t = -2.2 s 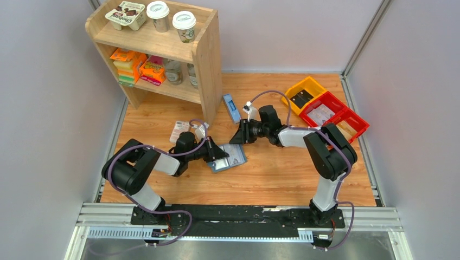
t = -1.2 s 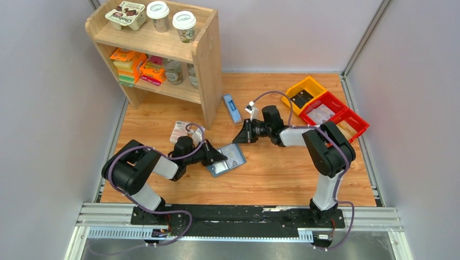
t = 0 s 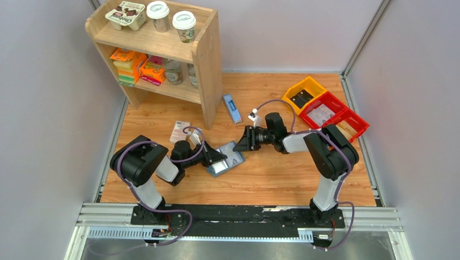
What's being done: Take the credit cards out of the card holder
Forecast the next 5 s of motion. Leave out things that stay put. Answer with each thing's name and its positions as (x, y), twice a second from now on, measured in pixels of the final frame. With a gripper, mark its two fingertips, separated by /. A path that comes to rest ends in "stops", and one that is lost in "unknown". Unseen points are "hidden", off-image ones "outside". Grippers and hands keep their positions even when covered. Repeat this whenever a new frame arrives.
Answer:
silver credit card: (231, 154) (231, 154) (231, 154) (231, 154) (231, 152) (231, 153) (227, 154) (221, 156) (216, 144) (209, 130) (216, 122)
robot's left gripper: (227, 156)/(227, 156) (227, 155)/(227, 155) (226, 158)/(226, 157) (225, 155)/(227, 153) (230, 152)/(231, 151) (233, 152)/(234, 151) (228, 155)/(229, 155) (223, 158)/(223, 158) (218, 155)/(218, 155) (209, 132)/(209, 132) (220, 126)/(220, 126)
robot's right gripper: (233, 149)/(237, 149) (232, 146)/(235, 146) (235, 155)/(237, 155) (235, 156)/(237, 156) (236, 155)/(237, 156) (236, 155)/(238, 156) (235, 155)/(237, 155) (235, 154)/(237, 155) (235, 153)/(238, 154) (235, 136)/(243, 138) (224, 132)/(229, 133)

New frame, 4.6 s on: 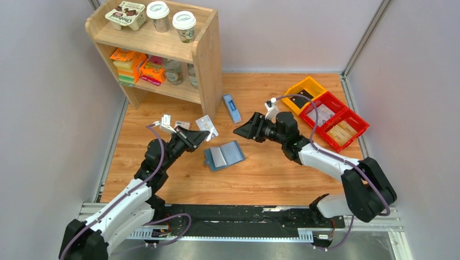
silver credit card: (206, 127) (219, 120) (223, 119) (246, 113) (299, 113) (316, 114) (318, 115) stops
robot's left gripper: (209, 131)/(209, 131) (221, 125)/(221, 125) (226, 123)/(226, 123) (212, 126)/(217, 123) (195, 126)/(210, 129) (186, 129)/(203, 136) (186, 133)/(204, 139) (194, 136)/(210, 142) (210, 146)/(220, 147) (208, 155)/(217, 155) (210, 162)/(212, 162)
robot's right gripper: (233, 131)/(241, 133) (225, 130)/(229, 131) (229, 124)/(229, 125) (251, 118)/(251, 118) (307, 114)/(307, 114) (322, 112)/(322, 112) (317, 119)/(321, 120) (322, 107)/(333, 108) (257, 130)/(268, 130) (231, 153)/(242, 150) (228, 154)/(238, 151)

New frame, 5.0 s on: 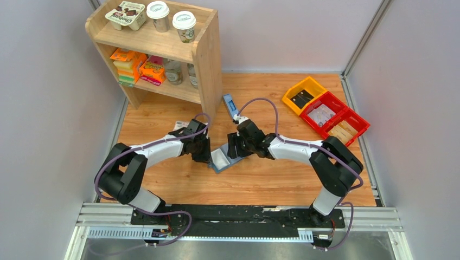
blue card holder: (227, 157) (227, 157) (228, 156) (229, 156) (229, 156) (230, 156) (226, 157) (221, 159) stops
silver credit card: hidden hidden hidden hidden hidden (236, 154) (233, 155) (228, 157) stops
robot's left gripper: (211, 162)/(212, 162) (211, 162)/(212, 162) (213, 161)/(214, 161) (213, 162)/(214, 162) (213, 162)/(214, 162) (213, 162)/(214, 162) (213, 162)/(214, 162) (200, 156)/(207, 155) (210, 146)/(217, 144) (212, 159)/(219, 156) (216, 155)/(218, 153)
robot's right gripper: (228, 154)/(239, 151) (229, 155)/(240, 152) (218, 164)/(226, 160) (226, 152)/(240, 145) (226, 156)/(240, 150) (226, 158)/(235, 152) (221, 157)/(233, 151) (229, 157)/(231, 156) stops

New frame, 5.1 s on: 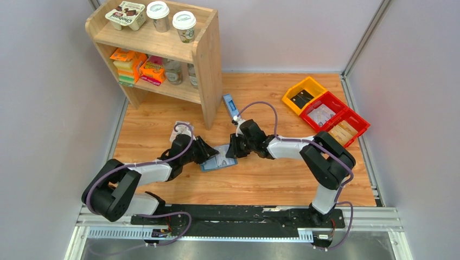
silver credit card: (225, 156) (225, 155) (221, 156) (218, 157) (210, 157) (204, 151) (205, 132) (210, 123) (221, 121) (259, 119) (315, 112)
robot's left gripper: (216, 153)/(218, 152) (221, 153)/(223, 152) (222, 155)/(223, 154) (217, 156)/(218, 156) (211, 158)/(211, 158) (205, 151)/(205, 151) (205, 131)/(205, 131) (214, 120)/(214, 120) (216, 124)/(216, 123) (200, 129)/(208, 126) (187, 143)/(202, 143)
robot's right gripper: (226, 156)/(228, 156) (226, 155)/(228, 155) (225, 154)/(226, 154) (222, 154)/(223, 154) (222, 154)/(224, 154) (222, 151)/(228, 152) (220, 134)/(228, 134) (218, 127)/(221, 128) (221, 127)/(221, 127) (257, 122)/(257, 122) (321, 111)/(321, 111)

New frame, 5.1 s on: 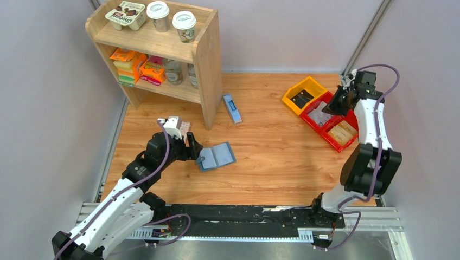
robot's left gripper: (186, 144)/(202, 145) (187, 145)/(202, 146) (192, 148)/(207, 149) (202, 153)/(214, 153) (208, 158)/(214, 157) (205, 163)/(209, 163) (207, 165)/(210, 164) (208, 165)/(211, 165) (206, 166)/(209, 165) (196, 164)/(202, 162) (193, 168)/(197, 166)
robot's right gripper: (323, 110)/(323, 110) (318, 114)/(318, 115) (323, 110)/(333, 115) (274, 111)/(287, 112) (226, 145)/(237, 143) (222, 152)/(233, 150) (220, 156)/(230, 153) (217, 157)/(226, 155) (212, 157)/(221, 155) stops

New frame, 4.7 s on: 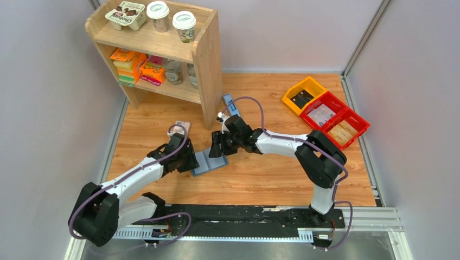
robot's right gripper: (210, 156)/(219, 154) (210, 157)/(219, 154) (211, 155)/(221, 151) (212, 154)/(222, 151) (210, 158)/(219, 155) (198, 159)/(206, 156) (208, 151)/(220, 146) (211, 154)/(223, 149) (211, 155)/(223, 149) (210, 153)/(222, 147) (209, 156)/(219, 151)

